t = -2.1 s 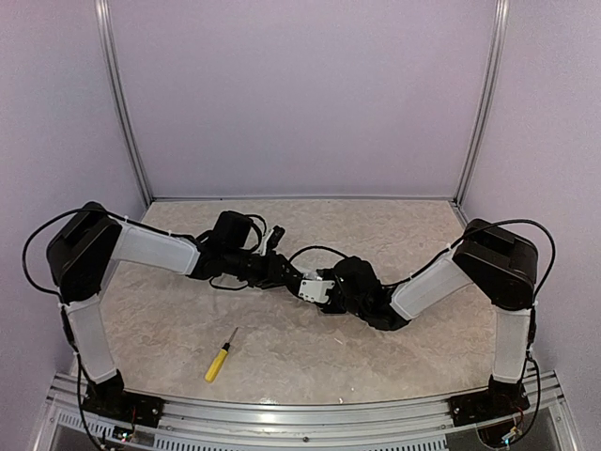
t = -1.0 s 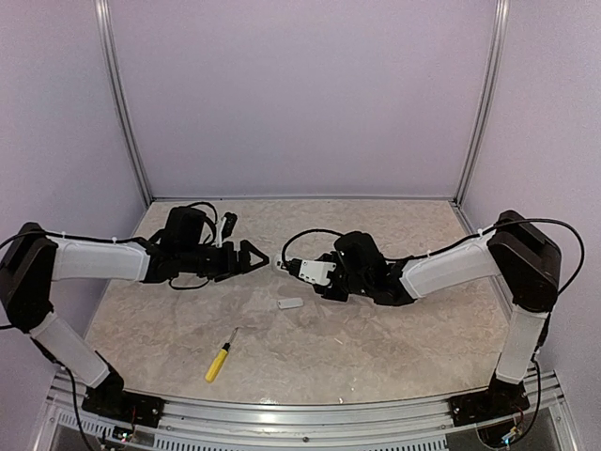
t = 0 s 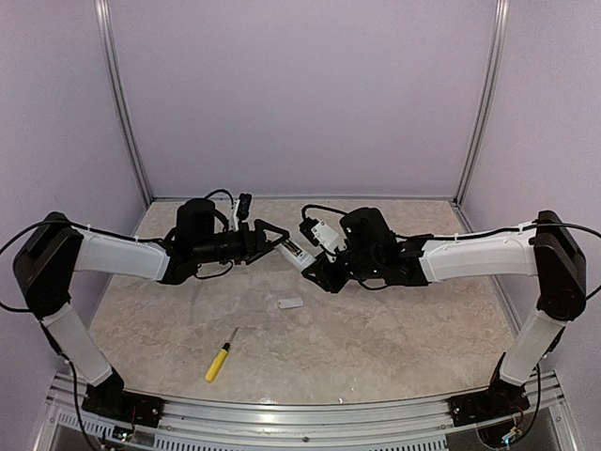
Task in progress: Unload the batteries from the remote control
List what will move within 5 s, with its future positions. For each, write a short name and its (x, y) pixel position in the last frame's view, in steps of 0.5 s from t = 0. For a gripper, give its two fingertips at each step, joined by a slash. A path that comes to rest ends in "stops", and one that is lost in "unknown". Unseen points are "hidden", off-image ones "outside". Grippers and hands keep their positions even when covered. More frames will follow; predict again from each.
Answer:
white remote control: (300, 257) (305, 307) (309, 336) stops
yellow-handled screwdriver: (221, 356) (221, 356) (221, 356) (221, 356) (221, 356) (225, 346) (245, 252) (272, 232) (296, 223) (306, 221) (306, 225)
black and gold battery: (292, 249) (297, 302) (298, 334) stops
robot's left gripper: (275, 244)/(287, 235) (235, 291)/(259, 290) (212, 328)/(238, 331) (218, 338)/(237, 341) (225, 341)/(233, 343) (232, 334)/(235, 335) (242, 233)/(244, 232) (286, 203)/(288, 202) (298, 195)/(300, 194) (302, 203)/(304, 202) (301, 206)/(302, 204)
robot's right gripper: (304, 274)/(315, 262) (321, 318)/(324, 302) (324, 345)/(323, 330) (324, 353)/(322, 324) (330, 344)/(329, 311) (334, 330)/(337, 296) (310, 265)/(330, 247) (295, 259)/(308, 254) (296, 256)/(303, 252) (299, 248)/(303, 245) (305, 237)/(308, 236)

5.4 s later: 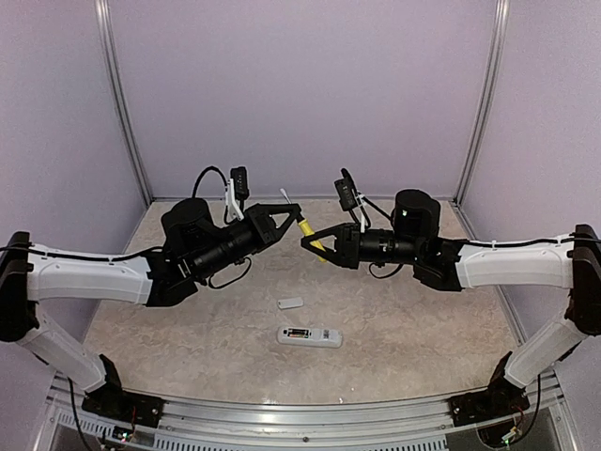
yellow-handled screwdriver: (305, 227) (313, 217) (317, 234) (324, 252) (325, 258) (326, 262) (324, 257) (320, 233) (320, 226) (326, 229) (328, 230)
robot's left gripper: (295, 209)/(297, 208) (265, 217)/(287, 211) (242, 211)/(270, 243) (293, 217)/(299, 253) (316, 249)/(314, 273) (317, 254)/(315, 264) (314, 256)/(314, 264) (300, 233)/(302, 241) (304, 226)/(308, 233) (310, 232)/(313, 240) (312, 231)/(315, 239)
robot's right gripper: (305, 239)/(307, 238) (310, 227)/(312, 225) (321, 248)/(323, 245) (325, 265)/(328, 264) (323, 268)/(326, 267) (322, 275)/(324, 273) (317, 266)/(329, 259) (327, 233)/(342, 229) (322, 224)/(330, 225) (318, 230)/(322, 230) (317, 235)/(320, 235)

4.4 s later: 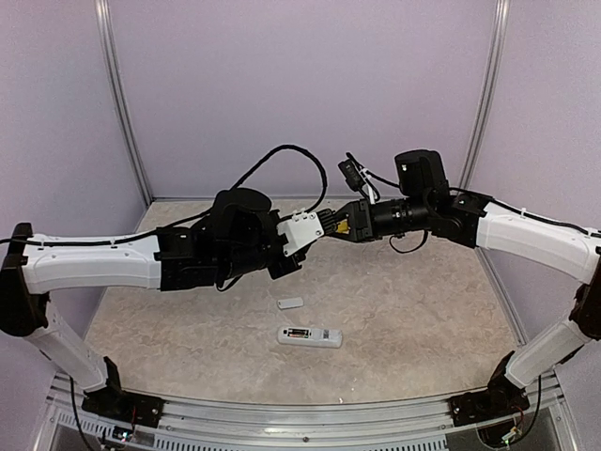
yellow-handled screwdriver: (326, 228) (328, 230) (329, 232) (348, 235) (363, 263) (365, 279) (365, 282) (366, 282) stops
robot's left gripper: (310, 232)/(313, 239) (312, 231)/(315, 239) (310, 222)/(321, 249) (282, 242)/(300, 291) (271, 285)/(279, 326) (299, 314)/(303, 345) (299, 311)/(300, 341) (320, 314)/(319, 341) (290, 318)/(291, 346) (290, 324)/(291, 341) (309, 323)/(313, 341)
robot's right gripper: (319, 229)/(323, 229) (317, 235)/(320, 235) (318, 237)/(320, 237) (344, 236)/(348, 236) (366, 263)/(369, 263) (365, 283)/(368, 282) (365, 283)/(369, 282) (368, 283)/(372, 282) (370, 282)/(374, 281) (370, 283)/(373, 282) (375, 283)/(379, 281)

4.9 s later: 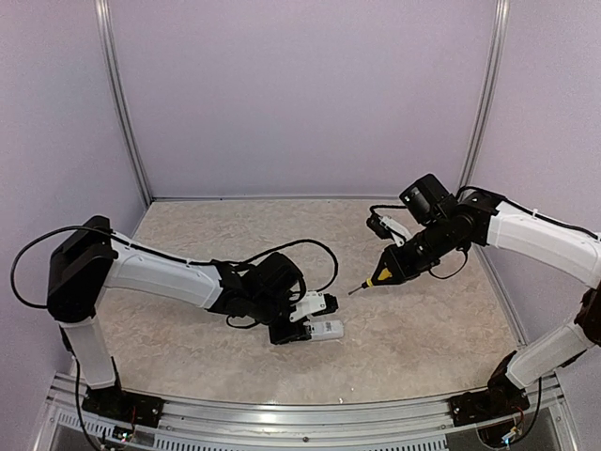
yellow-handled screwdriver: (373, 280) (363, 287) (331, 306) stops
robot's left gripper: (305, 323)/(309, 339) (287, 316)/(296, 339) (278, 322)/(286, 345) (286, 325)/(293, 346) (289, 322)/(296, 342) (287, 323)/(293, 338) stops
robot's right gripper: (374, 280)/(378, 279) (366, 286)/(370, 285) (333, 305)/(337, 304) (330, 306)/(334, 305) stops

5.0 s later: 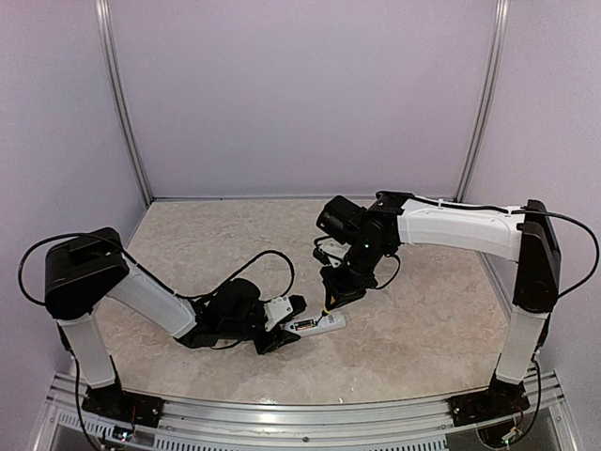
yellow-handled screwdriver: (329, 305) (330, 305) (331, 305) (332, 305) (327, 300) (323, 294) (338, 285) (353, 257) (348, 220) (335, 219) (337, 230)
black and gold battery: (303, 326) (303, 326) (303, 326) (304, 324) (309, 304) (315, 285) (316, 263) (317, 248) (317, 238) (318, 232) (318, 237)
robot's right gripper: (328, 307)/(333, 306) (327, 308)/(332, 307) (328, 309)/(333, 308) (329, 308)/(333, 307) (318, 297)/(322, 297) (322, 295)/(326, 295) (339, 285)/(343, 285) (353, 258)/(358, 257) (346, 218)/(350, 219) (330, 222)/(334, 223) (336, 232)/(340, 233)

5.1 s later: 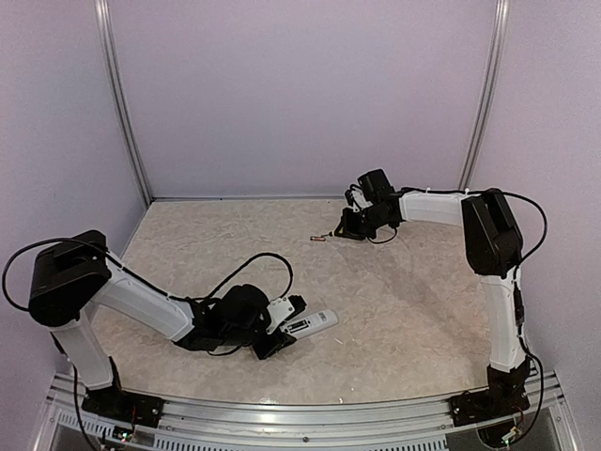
white remote control: (309, 326) (312, 315) (289, 306) (236, 297) hidden (244, 293) (244, 293) (244, 293) (244, 293) (246, 292) (250, 288)
yellow-handled screwdriver: (338, 232) (339, 233) (340, 231) (344, 230) (349, 225) (353, 223) (358, 224) (364, 229) (365, 233) stops
black and gold battery: (317, 239) (316, 254) (315, 265) (314, 274) stops
robot's left gripper: (284, 325)/(293, 339) (287, 318)/(297, 331) (261, 302)/(277, 310) (216, 310)/(233, 310) (230, 305)/(247, 301) (241, 287)/(271, 288) (231, 273)/(239, 301) (234, 279)/(226, 304) (241, 277)/(229, 299) (250, 276)/(237, 296) (253, 283)/(244, 297)
robot's right gripper: (337, 234)/(341, 235) (337, 236)/(341, 237) (339, 227)/(343, 228) (343, 232)/(347, 233) (347, 226)/(351, 227) (352, 224)/(356, 225) (356, 221)/(359, 222) (365, 232)/(369, 233) (364, 235)/(368, 236) stops

